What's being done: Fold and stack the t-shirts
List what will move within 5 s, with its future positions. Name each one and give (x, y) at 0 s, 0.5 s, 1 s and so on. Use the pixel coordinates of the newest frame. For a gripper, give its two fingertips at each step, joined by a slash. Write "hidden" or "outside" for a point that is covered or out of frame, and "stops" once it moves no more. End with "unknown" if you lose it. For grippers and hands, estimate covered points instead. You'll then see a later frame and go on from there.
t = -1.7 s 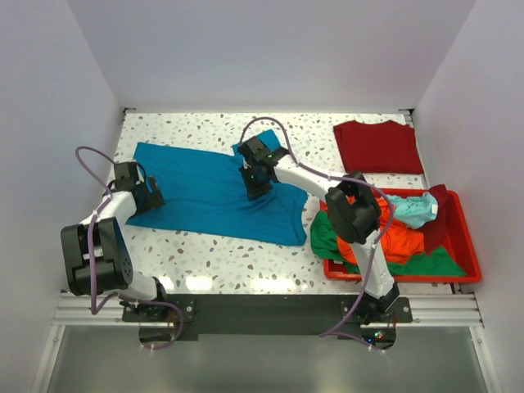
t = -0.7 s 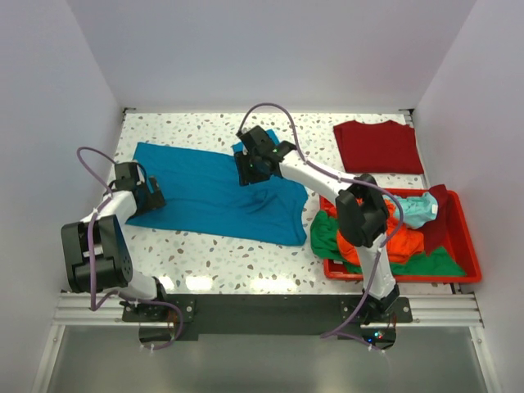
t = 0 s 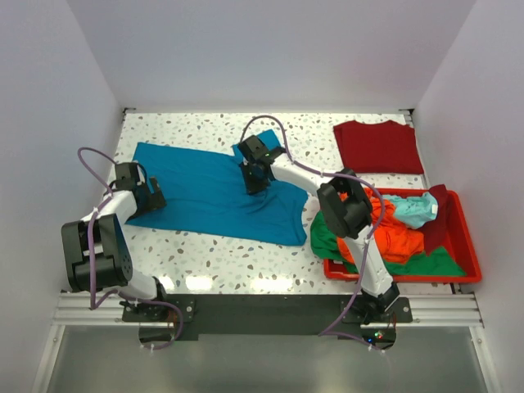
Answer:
robot's left gripper: (139, 214)/(161, 205) (139, 214)/(162, 205) (148, 209)/(171, 202) (183, 180)/(207, 178) (228, 183)/(251, 185) (235, 191)/(253, 192) (239, 194)/(254, 195) (240, 195)/(255, 197) (243, 197)/(254, 198) (246, 197)/(251, 197) (248, 196)/(248, 196)
robot's right gripper: (249, 194)/(250, 193) (245, 187)/(245, 187) (243, 187)/(249, 186) (257, 209)/(262, 208) (265, 194)/(274, 193) (266, 197)/(274, 196) (264, 194)/(272, 192) (266, 195)/(270, 193) (269, 194)/(269, 194) (269, 189)/(269, 189) (272, 189)/(272, 189)

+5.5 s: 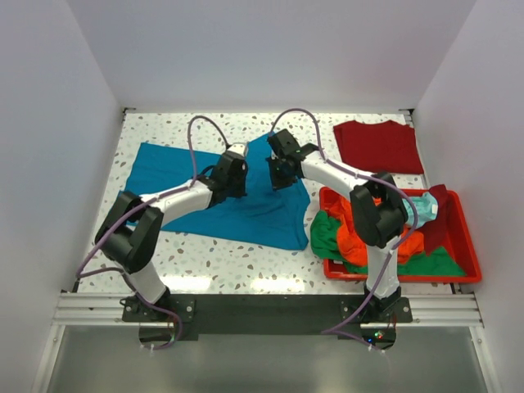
teal blue t-shirt: (220, 195) (220, 195) (220, 195) (220, 195) (220, 195) (220, 195) (220, 195) (220, 195) (219, 199) (219, 204) (219, 207)
robot's left gripper: (243, 188)/(243, 188) (235, 186)/(235, 186) (232, 186)/(232, 186) (230, 187)/(230, 187) (229, 190)/(229, 190) (221, 191)/(234, 191) (187, 172)/(214, 167) (171, 212)/(196, 203) (169, 220)/(191, 206) (167, 230)/(187, 213) (172, 212)/(193, 197)
robot's right gripper: (275, 188)/(275, 188) (276, 185)/(276, 185) (273, 179)/(273, 179) (271, 177)/(271, 177) (270, 178)/(270, 178) (269, 177)/(269, 176) (255, 162)/(274, 160) (256, 217)/(274, 214) (259, 224)/(276, 222) (261, 229)/(279, 227) (252, 215)/(270, 212)

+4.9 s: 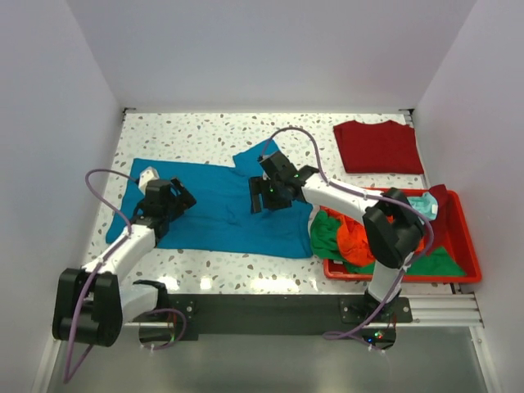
teal blue t-shirt: (219, 207) (219, 210) (219, 220) stops
robot's left gripper: (170, 212)/(191, 196) (173, 220)/(194, 204) (172, 233)/(190, 214) (161, 208)/(184, 193) (163, 198)/(188, 186) (161, 200)/(186, 188) (159, 200)/(184, 188) (147, 199)/(172, 187) (127, 175)/(146, 168) (120, 176)/(132, 171) (125, 169)/(133, 166)
robot's right gripper: (252, 212)/(271, 209) (254, 224)/(272, 222) (255, 235)/(273, 232) (255, 185)/(274, 183) (262, 157)/(274, 156) (264, 151)/(275, 149) (266, 150)/(275, 149) (270, 150)/(270, 150) (285, 152)/(285, 152) (289, 156)/(289, 156) (289, 152)/(289, 152)

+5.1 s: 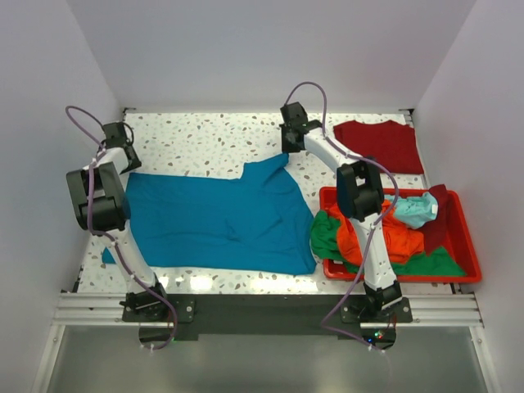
teal blue t-shirt: (219, 222) (219, 222) (219, 222) (223, 215) (226, 203) (224, 204) (222, 213) (220, 217) stops
robot's left gripper: (126, 170)/(134, 167) (128, 172)/(134, 169) (130, 173)/(133, 171) (134, 170)/(134, 170) (141, 146)/(141, 146) (138, 159)/(138, 159) (129, 175)/(129, 175) (122, 180)/(122, 180) (121, 190)/(121, 190) (104, 201)/(126, 188) (120, 182)/(143, 171)
robot's right gripper: (288, 151)/(288, 151) (288, 153)/(288, 153) (288, 153)/(288, 153) (290, 147)/(290, 147) (294, 128)/(294, 128) (299, 148)/(299, 148) (296, 181)/(296, 181) (298, 186)/(298, 186) (297, 210)/(297, 210) (291, 230)/(301, 228) (264, 212)/(273, 210)

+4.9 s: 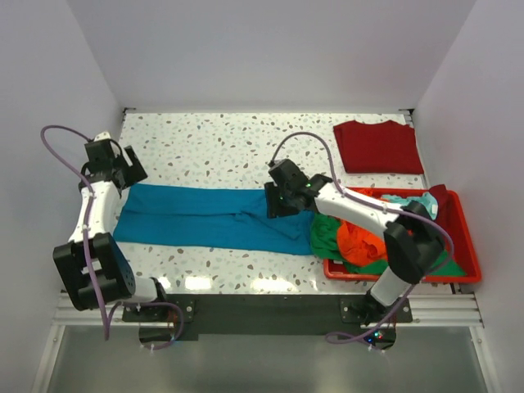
robot's left gripper: (119, 185)/(141, 174) (125, 183)/(147, 172) (126, 184)/(149, 173) (127, 185)/(149, 174) (127, 185)/(149, 174) (128, 186)/(150, 176) (128, 187)/(151, 176) (129, 188)/(151, 178) (149, 188)/(170, 179) (153, 194)/(174, 184) (147, 195)/(167, 184)
robot's right gripper: (269, 215)/(279, 214) (251, 199)/(260, 198) (255, 200)/(263, 199) (257, 204)/(260, 203) (261, 203)/(261, 203) (261, 208)/(261, 208) (250, 225)/(250, 225) (240, 231)/(254, 228) (278, 194)/(290, 195) (298, 185)/(309, 186) (298, 187)/(305, 188)

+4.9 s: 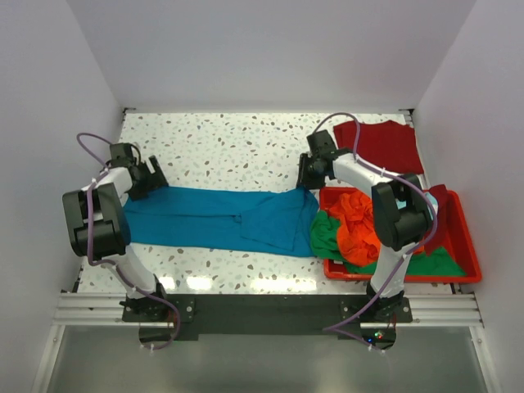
teal blue t-shirt: (220, 220) (218, 219) (217, 219) (216, 219) (217, 218) (219, 212) (225, 199) (227, 197) (227, 197) (229, 195) (232, 194)
robot's left gripper: (147, 195)/(167, 184) (140, 196)/(160, 185) (136, 199)/(156, 187) (136, 186)/(158, 175) (161, 198)/(182, 189) (162, 210)/(184, 200) (159, 202)/(182, 192) (166, 206)/(187, 196) (166, 211)/(188, 201) (177, 217)/(199, 208) (190, 231)/(212, 222)
robot's right gripper: (298, 186)/(306, 188) (304, 192)/(304, 192) (304, 191)/(307, 191) (286, 181)/(300, 182) (268, 199)/(282, 200) (264, 188)/(279, 188) (266, 160)/(280, 160) (265, 170)/(279, 170) (266, 186)/(281, 187) (265, 170)/(279, 170) (264, 158)/(280, 158)

